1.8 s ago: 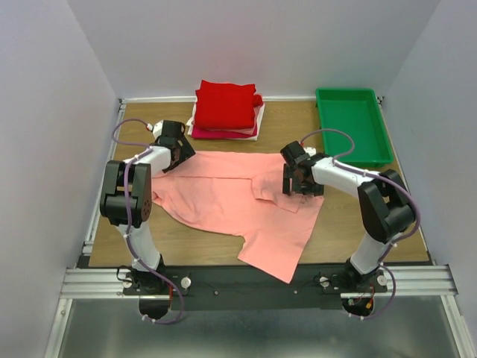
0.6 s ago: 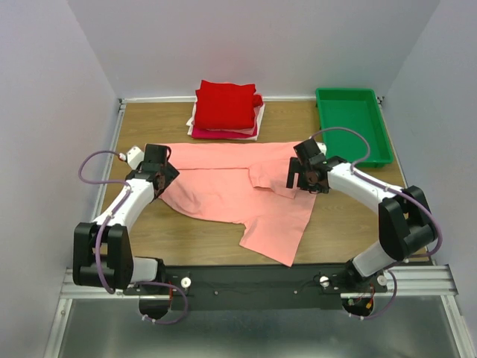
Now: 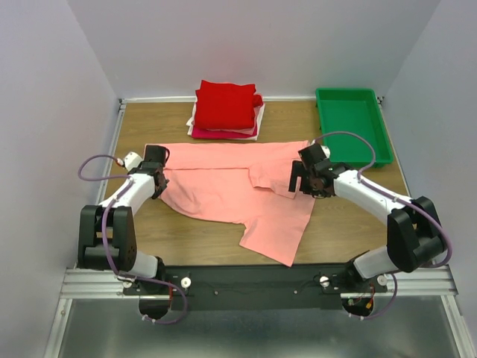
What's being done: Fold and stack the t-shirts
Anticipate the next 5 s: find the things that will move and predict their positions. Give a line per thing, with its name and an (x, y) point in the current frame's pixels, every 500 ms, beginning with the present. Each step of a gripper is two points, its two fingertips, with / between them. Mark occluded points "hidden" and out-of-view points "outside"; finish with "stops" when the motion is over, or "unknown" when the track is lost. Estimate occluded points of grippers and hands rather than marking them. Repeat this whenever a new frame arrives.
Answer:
robot's left gripper: (156, 191)/(156, 191) (145, 208)/(145, 208) (144, 214)/(144, 214) (127, 213)/(137, 188) (145, 179)/(160, 160) (158, 174)/(175, 160) (161, 162)/(176, 150) (153, 168)/(170, 153) (138, 215)/(151, 195) (138, 211)/(144, 200) (142, 201)/(142, 201)
robot's right gripper: (293, 189)/(316, 193) (293, 193)/(317, 196) (294, 193)/(317, 197) (296, 192)/(319, 196) (295, 177)/(319, 182) (283, 171)/(306, 175) (286, 171)/(308, 176) (287, 160)/(310, 165) (294, 173)/(317, 180) (296, 173)/(318, 180) (296, 181)/(318, 187)

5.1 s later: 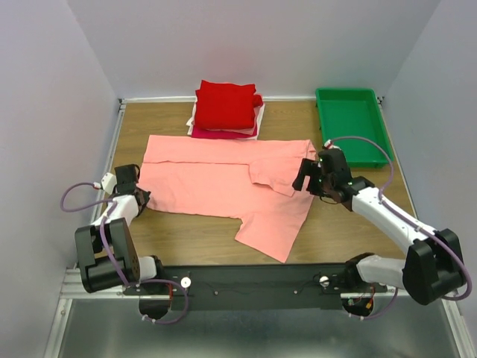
pink t-shirt: (233, 186) (234, 186) (234, 186) (233, 185) (233, 181) (233, 173) (232, 167) stops
robot's left gripper: (143, 201)/(143, 201) (143, 200)/(143, 200) (143, 200)/(143, 200) (144, 199)/(144, 199) (144, 190)/(144, 190) (145, 177)/(145, 177) (143, 165)/(143, 165) (144, 159)/(144, 159) (147, 159)/(147, 159) (138, 161)/(153, 144) (136, 155)/(152, 137)
robot's right gripper: (293, 184)/(315, 189) (261, 252)/(279, 241) (275, 262)/(289, 252) (282, 247)/(282, 247) (280, 213)/(280, 213) (291, 179)/(291, 179) (296, 159)/(296, 159) (295, 153)/(295, 153) (293, 150)/(293, 150) (292, 146)/(292, 146) (285, 144)/(307, 146)

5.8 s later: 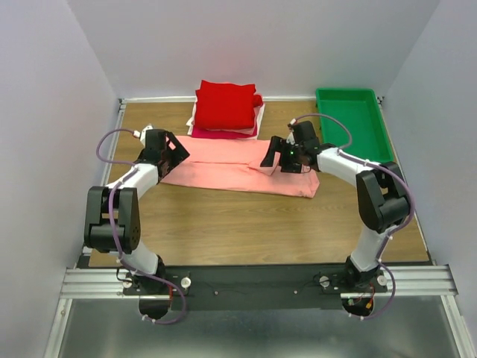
pink t-shirt: (230, 165) (230, 165) (230, 165) (230, 165) (229, 164) (229, 165) (247, 182) (270, 188) (283, 186) (288, 183) (288, 183)
robot's left gripper: (169, 166)/(186, 153) (171, 171)/(188, 159) (171, 170)/(188, 158) (170, 168)/(188, 156) (176, 152)/(194, 141) (181, 169)/(199, 159) (215, 206)/(235, 200) (268, 224)/(290, 224) (291, 218)/(311, 220) (291, 215)/(312, 219) (286, 206)/(308, 213)
robot's right gripper: (261, 165)/(280, 170) (250, 164)/(268, 169) (240, 148)/(257, 154) (250, 147)/(269, 151) (270, 180)/(290, 185) (276, 161)/(295, 169) (280, 141)/(298, 148) (276, 127)/(294, 132) (279, 116)/(297, 121) (280, 116)/(298, 120) (302, 111)/(323, 117)

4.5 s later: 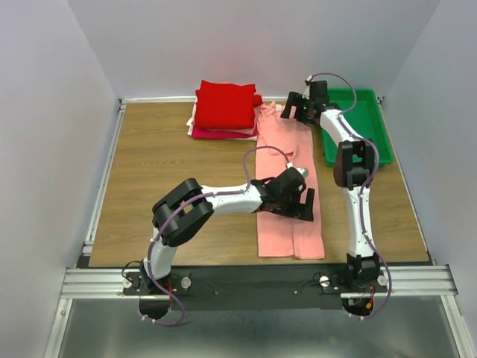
pink t-shirt: (288, 183) (288, 183) (288, 183) (288, 183) (288, 183) (288, 183) (288, 177) (288, 167) (288, 160) (288, 156) (288, 154)
robot's left gripper: (291, 214)/(312, 219) (282, 209)/(304, 215) (248, 251)/(269, 257) (258, 254)/(272, 257) (265, 257)/(271, 258) (267, 259)/(267, 259) (273, 249)/(273, 249) (274, 214)/(274, 214) (269, 189)/(269, 189) (266, 172)/(266, 172) (265, 166)/(265, 166)
robot's right gripper: (281, 117)/(299, 121) (304, 114)/(326, 121) (309, 207)/(328, 218) (310, 232)/(329, 247) (308, 246)/(328, 259) (316, 254)/(316, 254) (315, 236)/(315, 236) (313, 200)/(313, 200) (311, 184)/(311, 184) (310, 167)/(310, 167) (310, 162)/(310, 162)

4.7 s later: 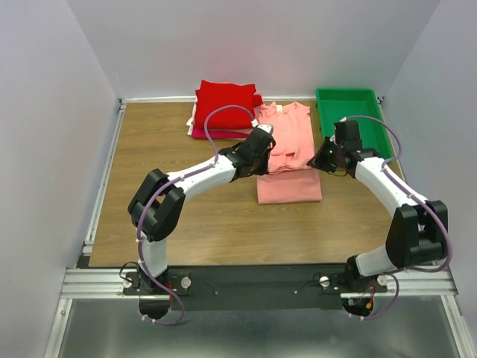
pink t-shirt: (288, 155) (288, 154) (288, 153) (288, 153) (288, 153) (288, 153) (288, 153) (287, 155) (285, 165) (282, 184) (285, 195)
robot's left gripper: (264, 168)/(264, 168) (265, 164)/(265, 164) (261, 161)/(266, 162) (244, 161)/(266, 164) (243, 190)/(262, 192) (254, 198)/(265, 199) (263, 197)/(263, 197) (263, 197)/(263, 197) (258, 213)/(258, 213) (254, 229)/(254, 229) (256, 231)/(256, 231)
robot's right gripper: (309, 164)/(309, 164) (310, 162)/(310, 162) (308, 157)/(313, 160) (301, 149)/(321, 159) (314, 187)/(334, 200) (313, 196)/(331, 208) (316, 197)/(330, 207) (318, 198)/(319, 199) (314, 210)/(314, 210) (316, 213)/(316, 213) (328, 218)/(328, 218)

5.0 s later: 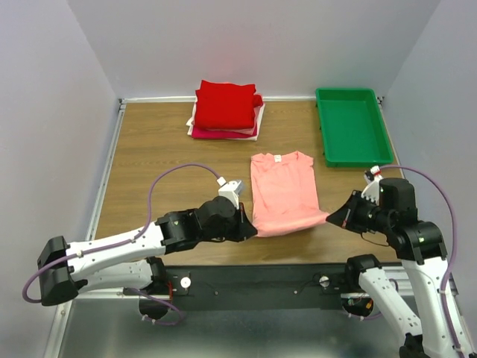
pink t-shirt: (285, 195) (286, 195) (286, 192) (286, 190) (285, 189) (284, 187) (282, 186) (281, 184) (279, 181) stops
robot's left gripper: (256, 231)/(256, 231) (260, 216)/(260, 216) (256, 192)/(256, 192) (258, 174)/(258, 174) (259, 164)/(259, 164) (260, 158)/(260, 158) (257, 156)/(257, 156) (254, 156)/(254, 156) (239, 154)/(261, 154) (256, 155)/(278, 157) (254, 163)/(274, 164)
robot's right gripper: (328, 218)/(328, 218) (334, 210)/(334, 210) (330, 191)/(330, 191) (328, 179)/(328, 179) (327, 169)/(327, 169) (325, 166)/(325, 166) (321, 165)/(321, 165) (317, 164)/(317, 164) (301, 153)/(322, 162) (299, 156)/(318, 166) (287, 160)/(304, 169)

